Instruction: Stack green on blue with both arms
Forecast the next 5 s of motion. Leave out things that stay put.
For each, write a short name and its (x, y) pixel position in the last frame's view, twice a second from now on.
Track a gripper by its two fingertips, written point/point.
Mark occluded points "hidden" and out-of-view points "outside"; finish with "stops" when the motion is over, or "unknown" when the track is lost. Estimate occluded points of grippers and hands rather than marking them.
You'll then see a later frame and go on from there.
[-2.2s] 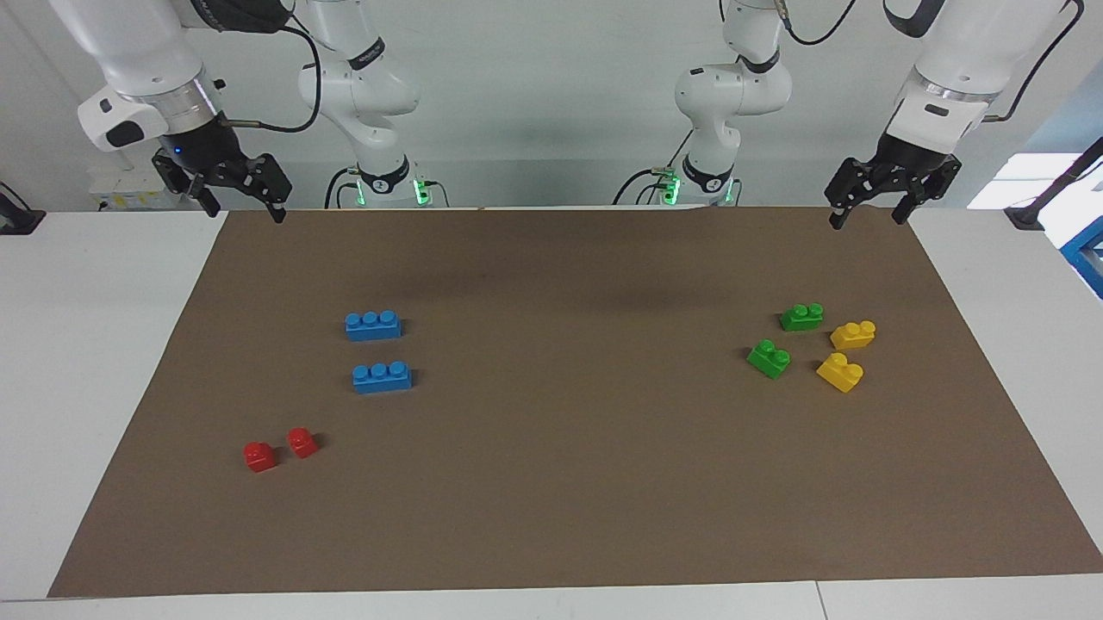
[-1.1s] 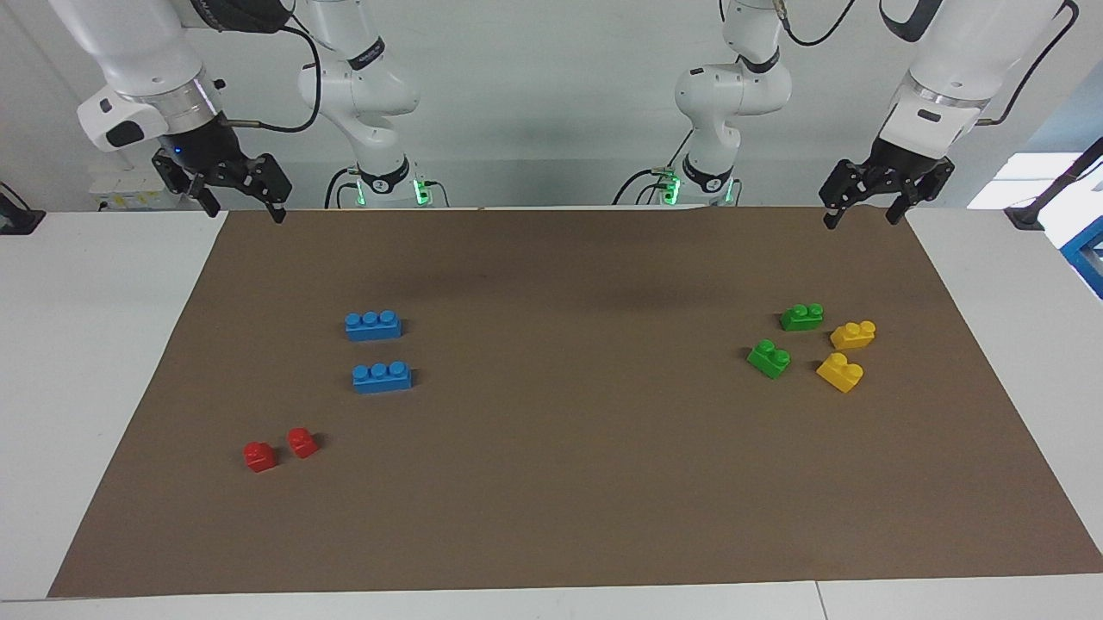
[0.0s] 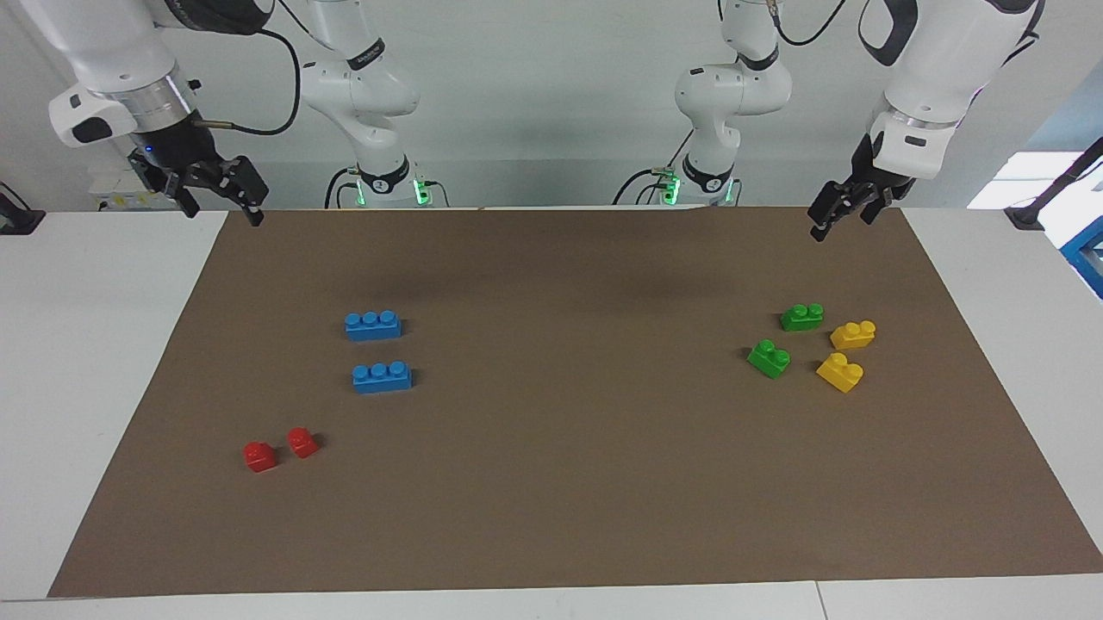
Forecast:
green toy brick: (769, 358) (769, 358) (769, 358) (769, 358) (769, 358) (769, 358) (769, 358) (770, 358) (776, 352) (762, 336) (719, 315)
robot's left gripper: (821, 236)/(867, 220) (801, 266)/(827, 239) (785, 307)/(802, 276) (773, 342)/(792, 311) (776, 358)/(793, 328) (771, 375)/(786, 345) (771, 377)/(786, 351) (774, 373)/(781, 362) (778, 371)/(786, 361) (778, 357)/(780, 343) (729, 329)/(724, 313)
robot's right gripper: (196, 213)/(256, 221) (165, 219)/(220, 233) (259, 224)/(269, 262) (297, 254)/(296, 299) (314, 292)/(312, 337) (325, 318)/(322, 363) (343, 339)/(340, 384) (348, 355)/(346, 399) (351, 355)/(351, 398) (362, 357)/(362, 400) (368, 358)/(369, 400)

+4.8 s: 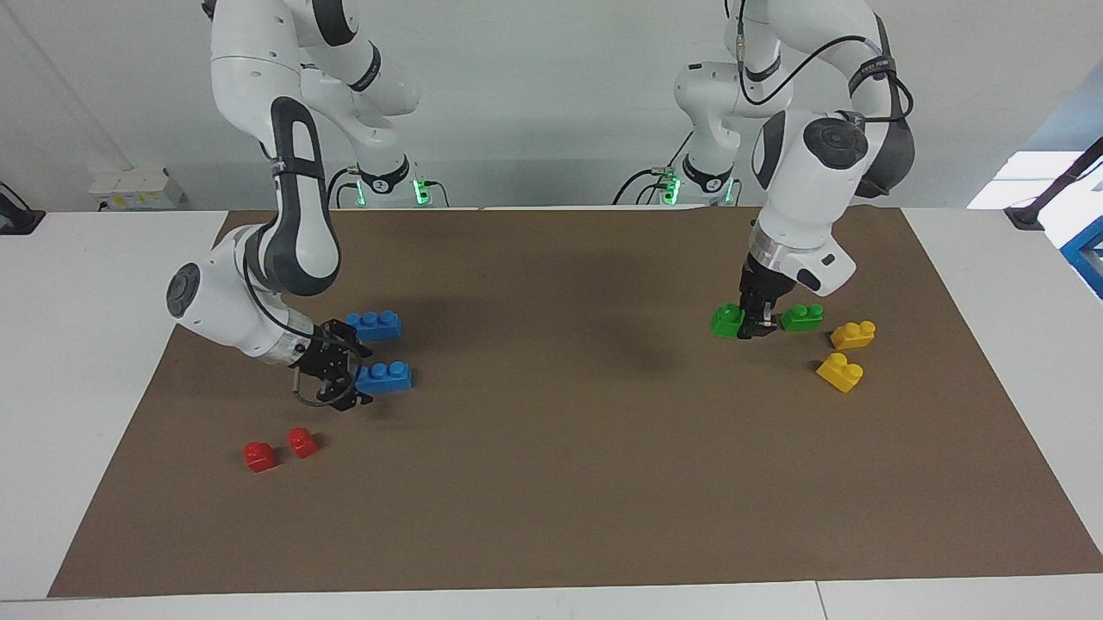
green toy brick: (734, 322) (695, 304) (677, 293) (672, 289) (673, 289) (668, 285) (650, 283) (618, 288) (604, 292) (599, 296) (594, 301)
long blue toy brick: (381, 377) (381, 377) (383, 377) (396, 360) (475, 340) (549, 335) (559, 331) (564, 331) (572, 336) stops
robot's left gripper: (746, 337)/(744, 321) (709, 317)/(703, 301) (690, 305)/(685, 290) (689, 303)/(684, 288) (693, 301)/(688, 286) (684, 297)/(679, 282) (647, 297)/(642, 282) (633, 301)/(629, 286) (615, 305)/(613, 291) (609, 311)/(606, 297) (606, 315)/(604, 301)
robot's right gripper: (369, 358)/(369, 400) (368, 361)/(368, 400) (374, 369)/(374, 388) (385, 356)/(386, 371) (460, 336)/(460, 352) (549, 325)/(549, 340) (556, 320)/(556, 334) (555, 324)/(555, 338) (565, 330)/(565, 344) stops

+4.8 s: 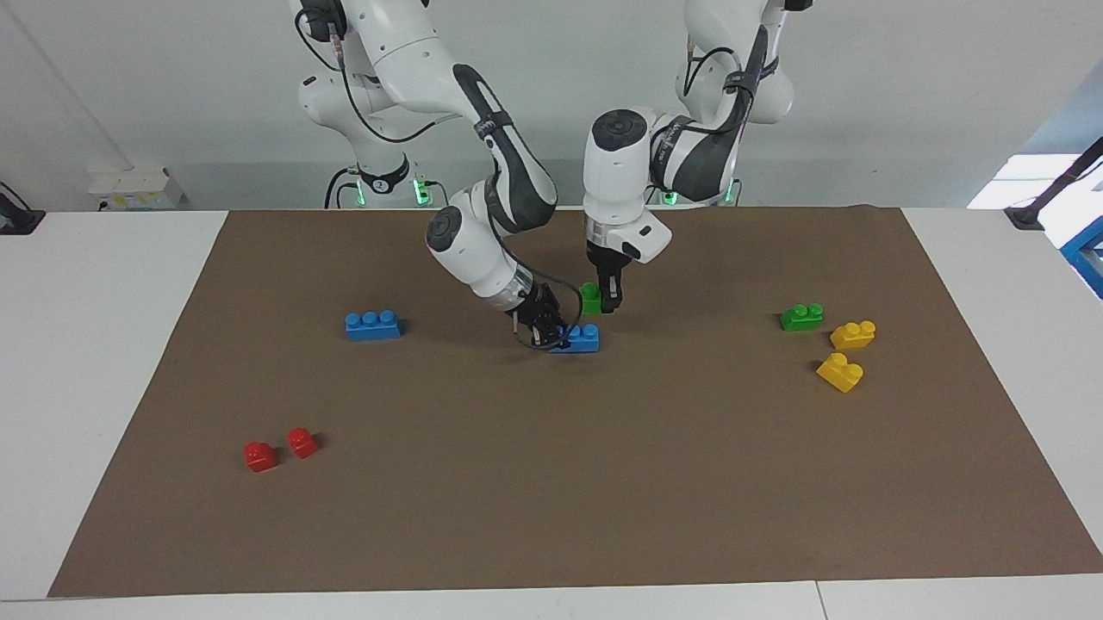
green toy brick: (596, 298) (591, 305) (586, 312) (584, 321) (582, 329) stops
robot's left gripper: (607, 313)/(605, 299) (601, 318)/(599, 305) (595, 329)/(593, 316) (593, 333)/(591, 320) (593, 341)/(591, 329) (595, 350)/(593, 327) (622, 344)/(616, 310) (661, 315)/(659, 278) (763, 293)/(774, 257) (829, 268)/(869, 248) (839, 249)/(888, 235)
robot's right gripper: (566, 333)/(566, 347) (566, 333)/(566, 347) (566, 335)/(566, 349) (566, 335)/(566, 349) (566, 335)/(566, 349) (566, 335)/(566, 349) (564, 325)/(564, 356) (550, 322)/(549, 358) (470, 308)/(473, 350) (378, 306)/(400, 336) (301, 251)/(348, 264)

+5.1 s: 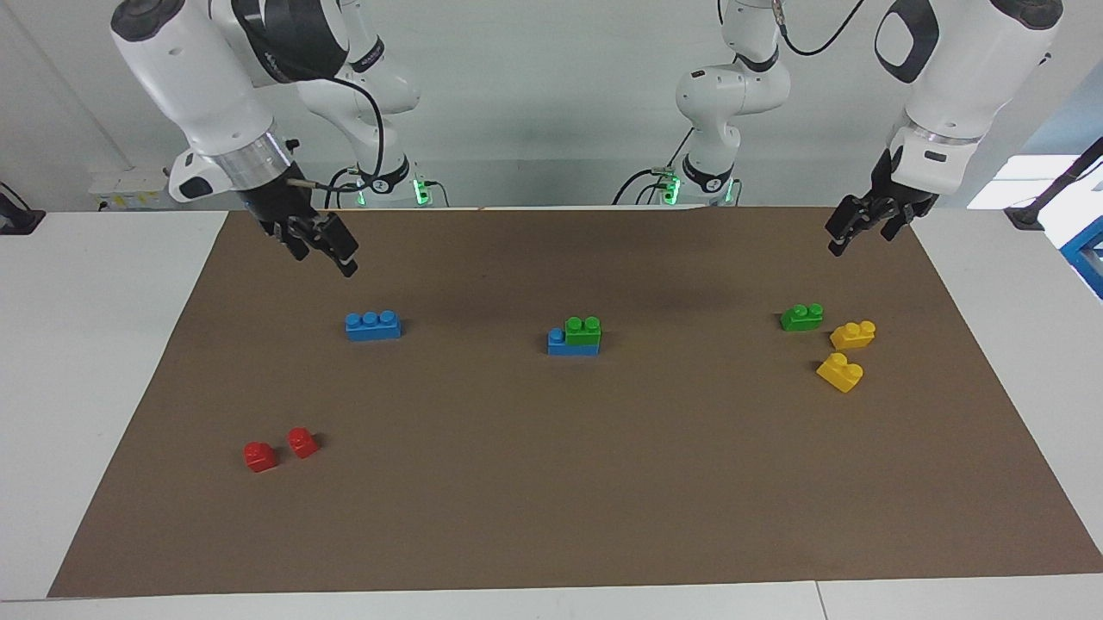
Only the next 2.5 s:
robot's right gripper: (294, 242)/(344, 254) (266, 215)/(324, 219) (253, 213)/(314, 221) stops

